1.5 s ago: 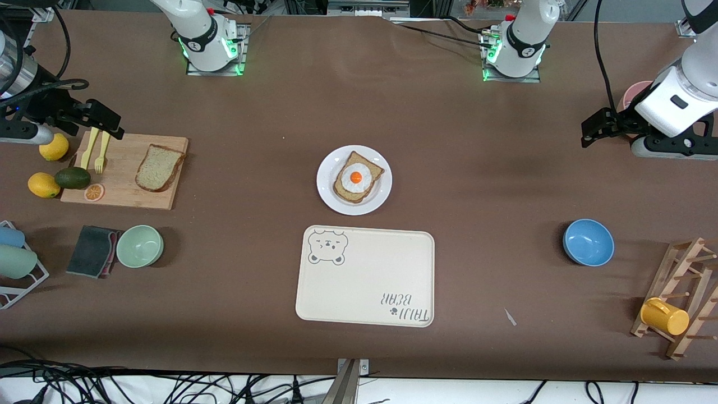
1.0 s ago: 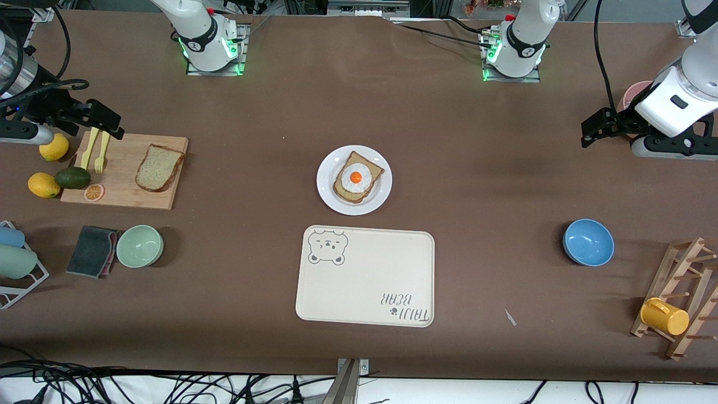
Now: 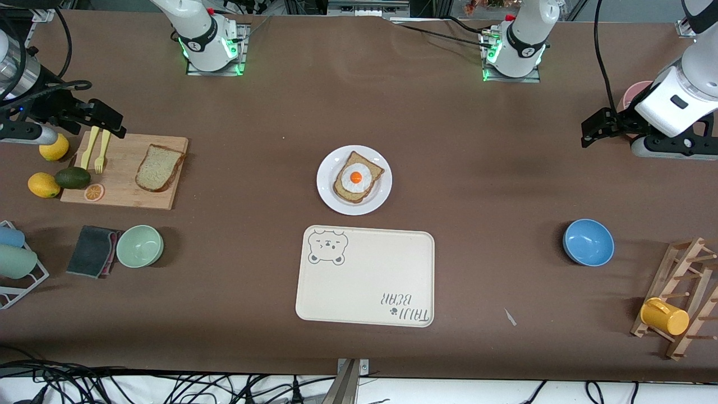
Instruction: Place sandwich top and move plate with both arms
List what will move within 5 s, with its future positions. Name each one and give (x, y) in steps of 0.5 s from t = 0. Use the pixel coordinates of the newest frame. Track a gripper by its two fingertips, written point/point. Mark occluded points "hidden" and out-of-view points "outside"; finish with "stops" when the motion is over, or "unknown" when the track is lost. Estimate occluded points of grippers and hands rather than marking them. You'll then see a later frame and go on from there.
robot's right gripper: (80, 131)/(122, 134) (94, 132)/(135, 135) (126, 144)/(167, 146) (146, 150)/(184, 154) (151, 151)/(188, 154) (153, 158)/(188, 165) (167, 160)/(197, 169) (165, 159)/(194, 167) (162, 159)/(190, 167) (164, 158)/(189, 165) (172, 159)/(185, 162)

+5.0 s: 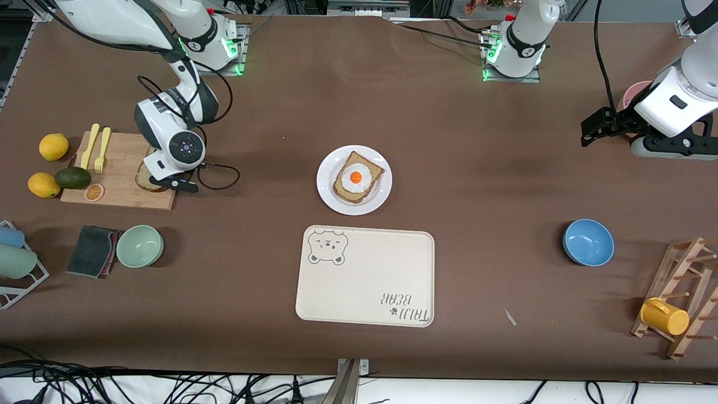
plain bread slice: (159, 168) (158, 170) (156, 171) (170, 174) (229, 182) (289, 190) (332, 195) (345, 189) (351, 183) (357, 181) (359, 180)
robot's right gripper: (172, 159)/(186, 162) (170, 158)/(182, 161) (173, 157)/(174, 158) (168, 157)/(169, 157) (220, 150)/(221, 151) (313, 173)/(314, 174) (361, 192)/(362, 193) (367, 175)/(368, 176) (372, 173)/(373, 174) (370, 169)/(377, 174) (354, 156)/(382, 173)

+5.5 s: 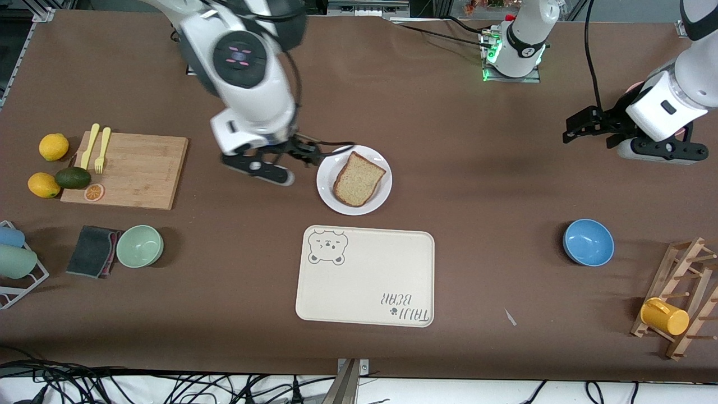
plain bread slice: (359, 180) (359, 180) (359, 180) (359, 180) (359, 180) (359, 180) (359, 180) (359, 180) (359, 180) (360, 183) (363, 195)
white round plate: (355, 180) (355, 180) (355, 180) (355, 180) (355, 180) (355, 180) (355, 180) (355, 180) (355, 180) (355, 183) (358, 196)
toast with fried egg: (358, 177) (358, 177) (358, 177) (358, 177) (358, 177) (358, 177) (358, 177) (358, 177) (358, 177) (359, 181) (361, 193)
robot's left gripper: (565, 138)/(605, 143) (507, 148)/(535, 155) (455, 178)/(474, 186) (407, 188)/(421, 193) (395, 192)/(402, 197) (386, 189)/(390, 192) (385, 189)/(390, 193) (380, 187)/(385, 191) (377, 187)/(380, 189) (379, 188)/(380, 189) (385, 201)/(386, 202)
robot's right gripper: (272, 150)/(309, 163) (176, 140)/(215, 152) (104, 125)/(147, 130) (72, 119)/(112, 126) (51, 123)/(95, 126) (56, 123)/(100, 126) (55, 122)/(99, 126) (52, 120)/(97, 124) (52, 119)/(96, 122) (62, 123)/(106, 128) (63, 123)/(107, 129)

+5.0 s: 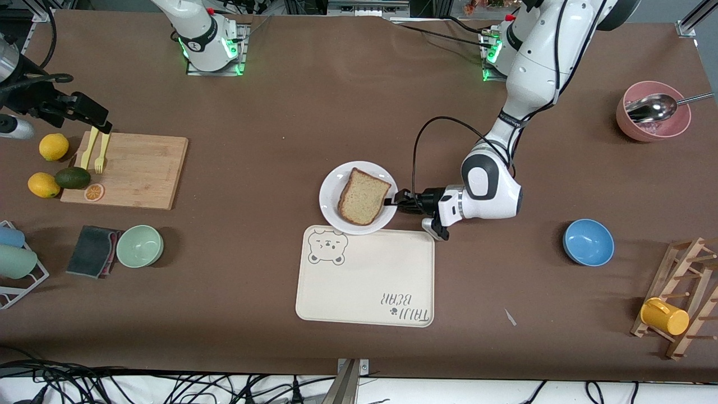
plain bread slice: (363, 196) (365, 223) (369, 246) (376, 265) stops
white round plate: (358, 198) (359, 224) (363, 248) (370, 266) stops
toast with fried egg: (361, 194) (362, 220) (366, 243) (372, 262) stops
robot's left gripper: (384, 202)/(385, 203) (383, 222)/(384, 223) (390, 251)/(391, 251) (396, 263)/(397, 263) (394, 262)/(395, 263) (393, 264)/(402, 268) (399, 258)/(412, 266) (408, 245)/(426, 255) (434, 231)/(458, 245) (486, 219)/(519, 236) (523, 178)/(563, 194)
robot's right gripper: (64, 124)/(108, 130) (77, 137)/(119, 143) (71, 143)/(113, 150) (76, 164)/(117, 171) (61, 164)/(105, 171) (58, 170)/(102, 177) (61, 171)/(105, 177) (60, 172)/(104, 177) (61, 172)/(106, 177) (57, 183)/(101, 188) (66, 189)/(109, 194)

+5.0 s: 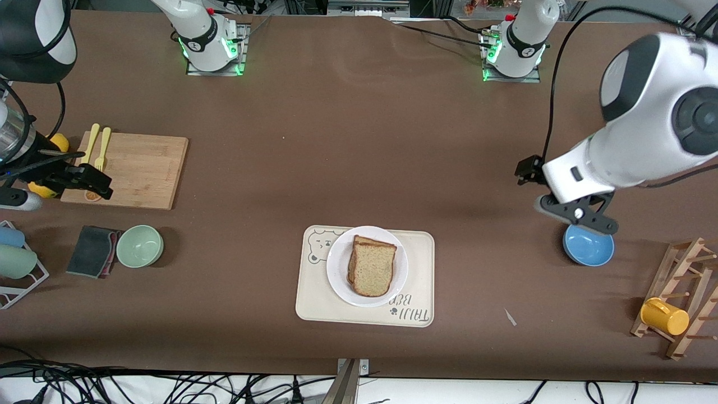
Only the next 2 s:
robot's left gripper: (521, 180)/(561, 196) (539, 158)/(581, 169) (580, 153)/(622, 159) (584, 152)/(628, 157) (585, 152)/(630, 157)
robot's right gripper: (65, 189)/(108, 195) (70, 181)/(111, 186) (67, 168)/(107, 174) (59, 160)/(101, 164) (53, 146)/(95, 151)

